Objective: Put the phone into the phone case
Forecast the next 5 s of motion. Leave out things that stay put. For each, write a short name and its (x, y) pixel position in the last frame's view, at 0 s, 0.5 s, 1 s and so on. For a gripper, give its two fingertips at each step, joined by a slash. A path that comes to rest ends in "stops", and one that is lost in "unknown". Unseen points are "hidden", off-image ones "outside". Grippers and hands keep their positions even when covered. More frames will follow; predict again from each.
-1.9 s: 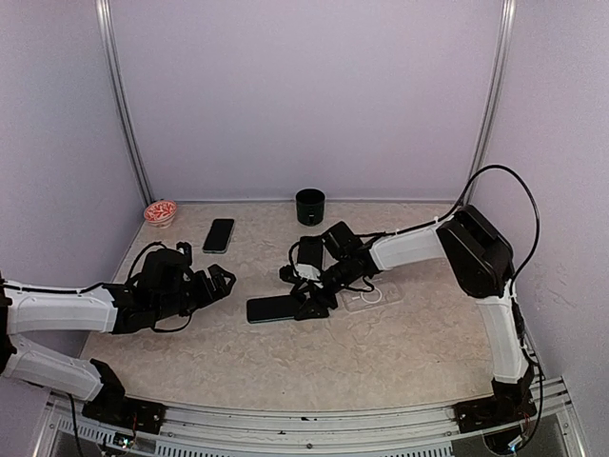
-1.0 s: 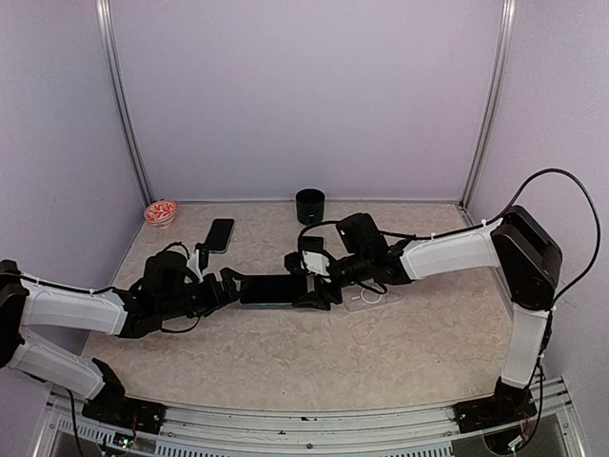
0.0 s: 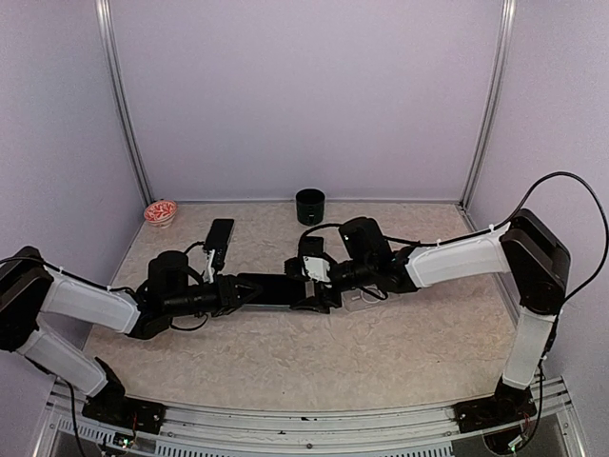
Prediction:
large black phone: (271, 289) (272, 290) (275, 295) (284, 291) (289, 288) (290, 285) (287, 282) (282, 285) (282, 293) (301, 297) (327, 301)
clear phone case: (371, 294) (371, 294) (371, 294) (371, 294) (371, 294) (371, 294) (364, 299) (345, 311) (337, 316) stops
robot's left gripper: (257, 293)/(262, 289) (262, 291)/(263, 290) (263, 296)/(264, 295) (269, 291)/(270, 290) (282, 287)/(282, 287) (282, 287)/(283, 287) (278, 284)/(279, 283) (274, 287)/(275, 286) (271, 294)/(272, 293) (298, 289)/(299, 288) (320, 302)/(321, 300)
robot's right gripper: (291, 307)/(290, 277) (293, 308)/(292, 276) (300, 276)/(315, 237) (360, 231)/(389, 218) (388, 246)/(417, 244) (386, 269)/(408, 270) (378, 277)/(395, 280) (353, 294)/(371, 295) (343, 295)/(363, 297) (353, 284)/(375, 285) (358, 296)/(381, 299)

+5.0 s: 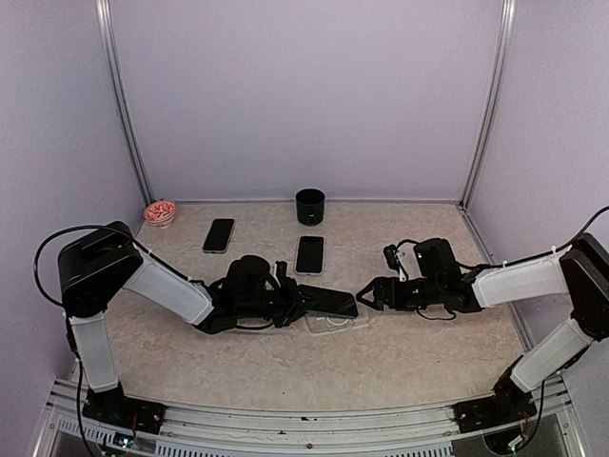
large black phone: (326, 301) (333, 305) (336, 305) (340, 305) (341, 301) (336, 307) (336, 308) (339, 303) (340, 302) stops
clear phone case: (337, 316) (337, 316) (338, 315) (338, 313) (340, 308) (336, 314) (336, 316) (339, 314) (340, 313) (341, 311) (342, 305)
robot's left gripper: (319, 302)/(320, 301) (325, 306)/(326, 304) (328, 306)/(329, 304) (331, 307)/(333, 305) (333, 303)/(334, 302) (328, 308)/(329, 307) (327, 310)/(328, 308) (329, 306)/(330, 304) (330, 304)/(331, 303) (333, 303)/(334, 302) (334, 300)/(334, 299)
robot's right gripper: (358, 296)/(381, 299) (355, 298)/(377, 302) (352, 303)/(373, 307) (349, 308)/(369, 312) (347, 304)/(369, 308) (343, 305)/(366, 307) (349, 294)/(370, 297) (348, 305)/(366, 310) (344, 303)/(357, 311) (343, 306)/(348, 315) (343, 301)/(346, 310)

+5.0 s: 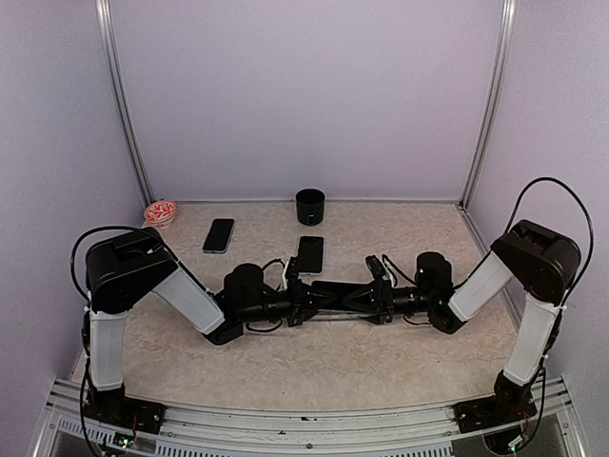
large black phone: (342, 297) (342, 296) (342, 298) (343, 299) (343, 299) (343, 300) (343, 297) (342, 294) (342, 291) (338, 290) (330, 290)
clear phone case: (343, 305) (343, 304) (343, 304) (343, 304) (343, 304) (343, 304) (343, 301) (342, 297) (342, 294) (338, 292) (330, 292)
robot's left gripper: (334, 300)/(334, 299) (333, 299)/(334, 297) (330, 301)/(334, 295) (328, 298)/(338, 288) (318, 292)/(332, 283) (299, 284)/(315, 273) (302, 296)/(315, 286) (311, 294)/(320, 285) (317, 295)/(319, 292) (313, 290)/(315, 287) (302, 290)/(304, 287)
robot's right gripper: (343, 301)/(346, 310) (344, 299)/(345, 308) (344, 298)/(344, 307) (347, 299)/(345, 308) (348, 299)/(347, 307) (348, 299)/(347, 307) (349, 297)/(347, 305) (350, 291)/(347, 299) (349, 290)/(346, 299) (350, 291)/(348, 298) (351, 293)/(352, 297)

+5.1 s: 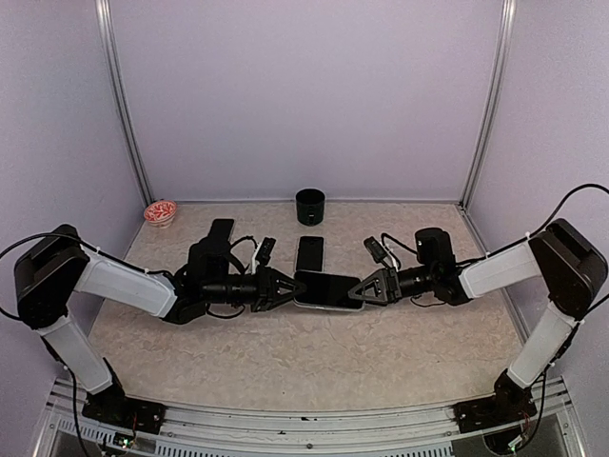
large black phone: (329, 290) (329, 302) (329, 308) (323, 327) (319, 331) (323, 325) (326, 315) stops
clear phone case: (329, 292) (329, 305) (329, 309) (323, 328) (319, 333) (323, 327) (326, 317) stops
robot's left gripper: (302, 291)/(304, 289) (305, 302)/(310, 297) (306, 297)/(310, 291) (307, 311)/(311, 307) (293, 300)/(301, 291) (279, 314)/(286, 306) (287, 314)/(285, 304) (288, 321)/(287, 311) (293, 318)/(292, 310) (298, 317)/(298, 313) (298, 315)/(297, 311)
robot's right gripper: (349, 295)/(351, 298) (340, 301)/(343, 303) (338, 305)/(341, 308) (332, 317)/(333, 319) (332, 319)/(332, 320) (339, 309)/(339, 310) (342, 304)/(341, 305) (342, 303)/(342, 305) (343, 303)/(343, 305) (343, 302)/(342, 305) (343, 295)/(341, 299)

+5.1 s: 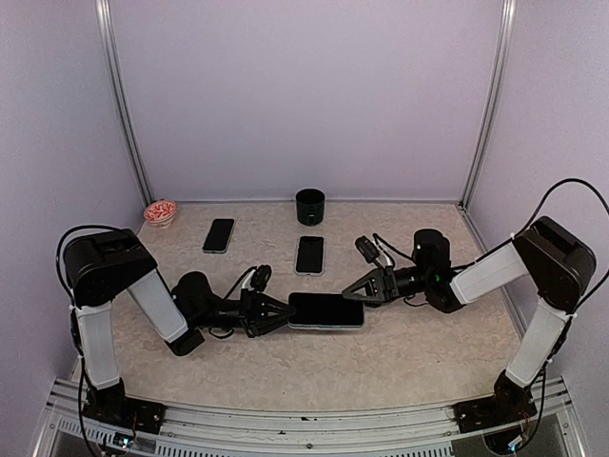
large black phone: (325, 310) (320, 298) (319, 297) (319, 295) (321, 289) (322, 283) (324, 280) (324, 281) (325, 282) (325, 285) (325, 289)
clear phone case: (325, 312) (320, 299) (319, 298) (319, 296) (321, 290) (322, 284) (324, 281) (324, 282) (325, 283) (325, 285) (325, 290)
robot's left gripper: (295, 315)/(295, 312) (289, 304)/(289, 301) (288, 303)/(288, 301) (287, 300)/(287, 296) (286, 299)/(286, 298) (286, 298)/(287, 294) (288, 301)/(289, 296) (292, 293)/(293, 290) (294, 293)/(294, 291) (290, 281)/(291, 277) (292, 278)/(294, 275)

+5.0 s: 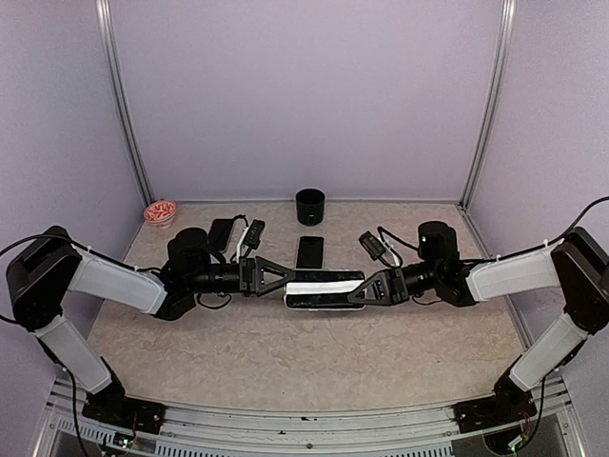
large black phone: (324, 289) (324, 292) (324, 297) (325, 305) (323, 311) (322, 307) (320, 297) (318, 281) (327, 239) (337, 237) (340, 238)
clear phone case: (324, 290) (324, 293) (324, 298) (325, 306) (323, 312) (322, 308) (320, 298) (318, 282) (327, 239) (337, 237) (340, 238)
robot's left gripper: (292, 278)/(294, 275) (294, 277)/(295, 277) (287, 271)/(293, 273) (289, 241)/(297, 244) (319, 281)/(327, 289) (323, 304)/(327, 309) (326, 306)/(327, 307) (316, 276)/(317, 277) (319, 233)/(320, 233) (330, 233)/(330, 233) (334, 236)/(335, 235)
robot's right gripper: (348, 299)/(347, 299) (347, 304)/(347, 304) (346, 303)/(346, 303) (349, 312)/(348, 312) (347, 317)/(347, 317) (347, 320)/(346, 320) (346, 317)/(344, 314) (359, 279)/(359, 273) (359, 264)/(362, 262) (356, 251)/(357, 250) (354, 243)/(353, 242)

